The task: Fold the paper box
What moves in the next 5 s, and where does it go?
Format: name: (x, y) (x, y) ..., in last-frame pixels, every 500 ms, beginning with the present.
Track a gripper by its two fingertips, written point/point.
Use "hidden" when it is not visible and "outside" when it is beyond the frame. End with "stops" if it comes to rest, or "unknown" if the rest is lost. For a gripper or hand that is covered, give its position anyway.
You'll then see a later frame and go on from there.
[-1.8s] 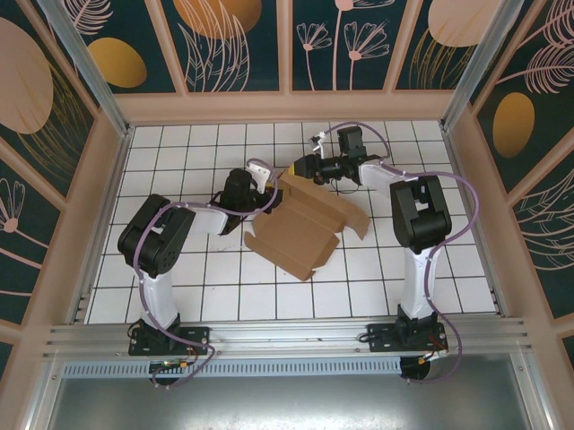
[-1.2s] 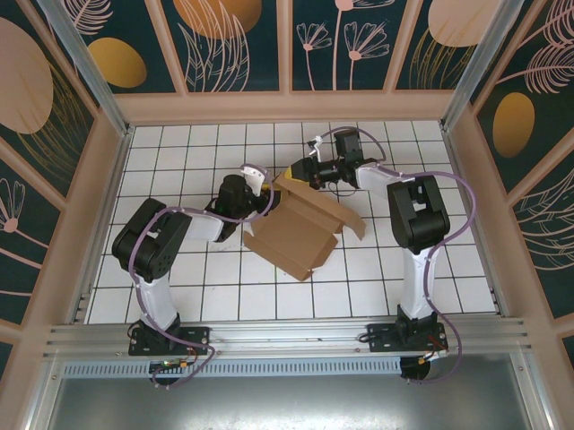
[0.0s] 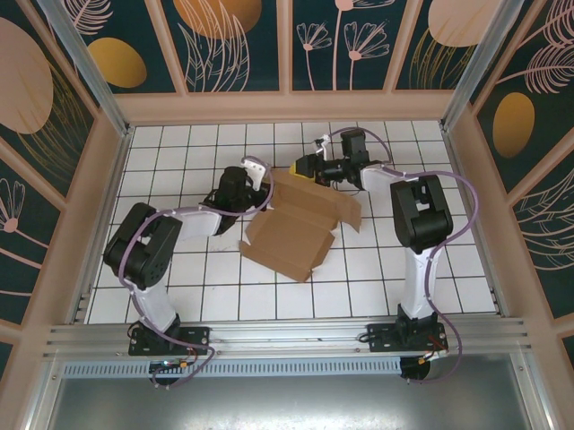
brown cardboard box: (299, 225) (287, 228) (287, 228) (283, 230) (283, 230) (285, 230) (288, 228) (291, 225) (291, 201) (290, 189) (290, 178)
robot's left gripper: (271, 185)/(271, 185) (256, 191)/(257, 191) (255, 191)/(258, 192) (255, 194)/(260, 196) (257, 192)/(262, 194) (261, 193)/(262, 193) (262, 192)/(263, 192) (264, 189)/(264, 189) (261, 168)/(262, 168) (267, 156)/(268, 156) (266, 156)/(267, 156)
robot's right gripper: (290, 171)/(297, 178) (291, 170)/(298, 177) (271, 175)/(280, 178) (273, 180)/(282, 183) (273, 180)/(282, 183) (274, 181)/(282, 184) (283, 176)/(293, 180) (349, 139)/(362, 147) (377, 156)/(389, 163) (336, 169)/(341, 172) (321, 166)/(325, 166)

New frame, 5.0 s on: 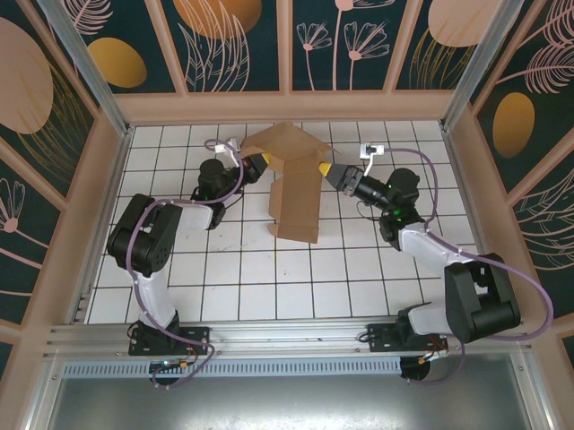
brown cardboard box: (290, 178) (290, 178) (288, 179) (286, 176) (284, 172) (281, 168) (279, 168) (277, 168) (277, 168) (277, 168) (287, 171)
robot's left gripper: (266, 156)/(267, 156) (266, 158)/(266, 158) (262, 157)/(263, 157) (262, 158)/(262, 157) (257, 157)/(257, 157) (245, 153)/(246, 152) (237, 153)/(238, 153) (236, 152)/(237, 151) (236, 152)/(237, 152) (236, 153)/(237, 153) (243, 153)/(244, 153)
robot's right gripper: (321, 166)/(325, 166) (320, 157)/(323, 159) (318, 160)/(319, 160) (320, 160)/(320, 161) (329, 152)/(343, 157) (307, 106)/(327, 105) (265, 110)/(284, 109) (274, 115)/(285, 115) (276, 116)/(281, 117) (272, 116)/(284, 118) (312, 114)/(329, 115)

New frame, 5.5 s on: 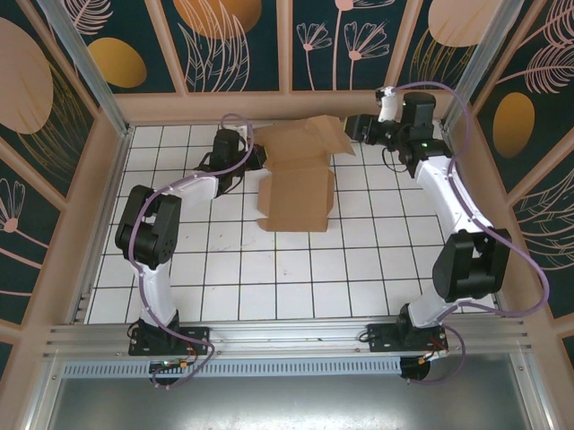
brown cardboard box: (300, 174) (296, 179) (295, 181) (296, 181) (297, 179) (297, 179) (296, 185) (297, 186) stops
robot's left gripper: (262, 152)/(263, 152) (265, 157)/(265, 157) (265, 159)/(265, 158) (265, 160)/(265, 160) (264, 161)/(264, 161) (262, 162)/(262, 162) (260, 169)/(260, 169) stops
robot's right gripper: (345, 122)/(357, 123) (322, 141)/(332, 138) (314, 146)/(324, 142) (312, 150)/(323, 145) (312, 147)/(322, 143) (313, 143)/(319, 141) (315, 146)/(317, 145) (314, 148)/(319, 146) (318, 146)/(318, 146) stops

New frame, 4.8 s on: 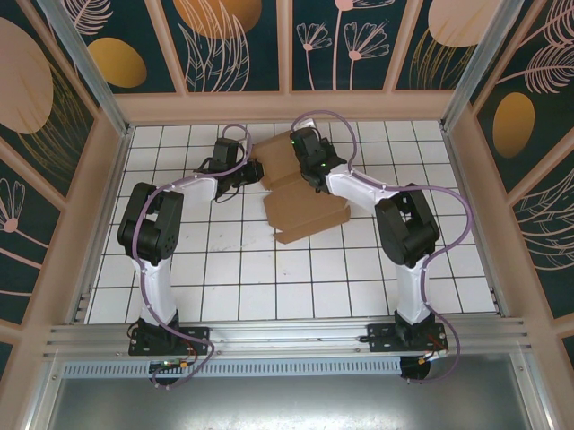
robot's right gripper: (318, 146)/(322, 144) (318, 146)/(324, 143) (302, 151)/(324, 141) (298, 137)/(327, 128) (308, 134)/(332, 127) (309, 136)/(323, 130) (318, 134)/(319, 133) (312, 139)/(323, 133) (306, 143)/(326, 133) (305, 121)/(332, 115) (320, 129)/(346, 126)

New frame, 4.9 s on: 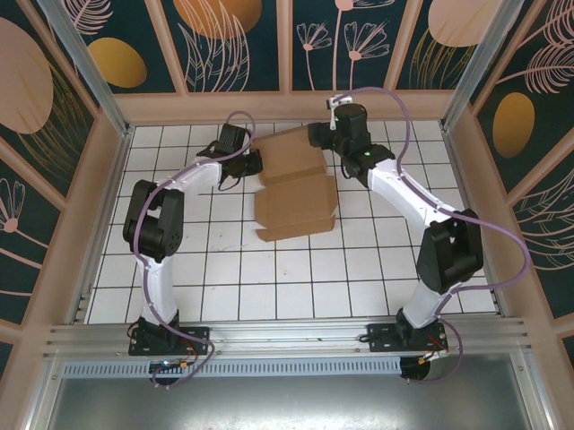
brown cardboard box: (294, 183) (265, 212) (249, 217) (259, 204) (258, 202) (258, 202) (258, 202) (258, 202) (279, 188) (295, 178) (290, 175)
robot's left gripper: (258, 165)/(258, 165) (238, 181)/(239, 181) (227, 192)/(234, 194) (228, 169)/(255, 178) (174, 145)/(207, 140) (153, 171)/(182, 157) (168, 173)/(195, 160) (167, 176)/(195, 163) (165, 177)/(192, 163) (172, 177)/(198, 164) (174, 176)/(200, 164)
robot's right gripper: (316, 126)/(342, 123) (334, 140)/(360, 140) (330, 148)/(354, 147) (320, 154)/(344, 151) (280, 164)/(300, 155) (270, 171)/(289, 161) (304, 175)/(326, 171) (273, 177)/(293, 169) (309, 183)/(330, 180) (335, 188)/(357, 189) (329, 207)/(341, 207)

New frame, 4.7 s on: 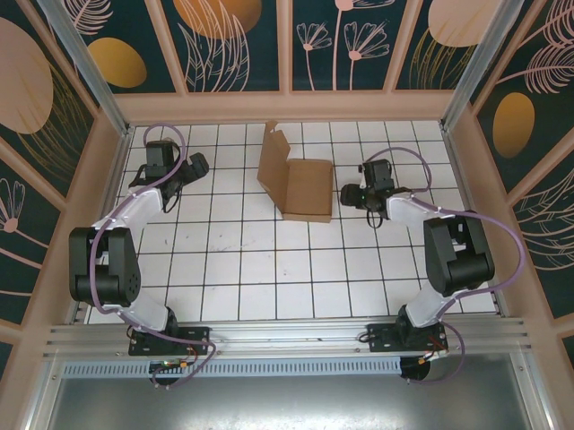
brown cardboard box: (295, 177) (286, 174) (277, 170) (269, 167) (270, 173) (273, 175) (280, 179) (288, 189) stops
robot's left gripper: (173, 176)/(199, 163) (175, 178)/(201, 165) (177, 182)/(204, 170) (206, 197)/(231, 187) (235, 207)/(256, 197) (239, 199)/(257, 192) (247, 199)/(264, 192) (258, 215)/(275, 208) (250, 170)/(275, 174) (225, 135)/(254, 144) (221, 140)/(249, 150)
robot's right gripper: (346, 195)/(362, 197) (303, 212)/(315, 210) (314, 179)/(332, 179) (306, 171)/(317, 172) (299, 201)/(310, 203) (301, 187)/(313, 190) (300, 195)/(311, 199) (312, 205)/(324, 209) (329, 179)/(347, 176) (329, 153)/(343, 144) (326, 151)/(332, 144)

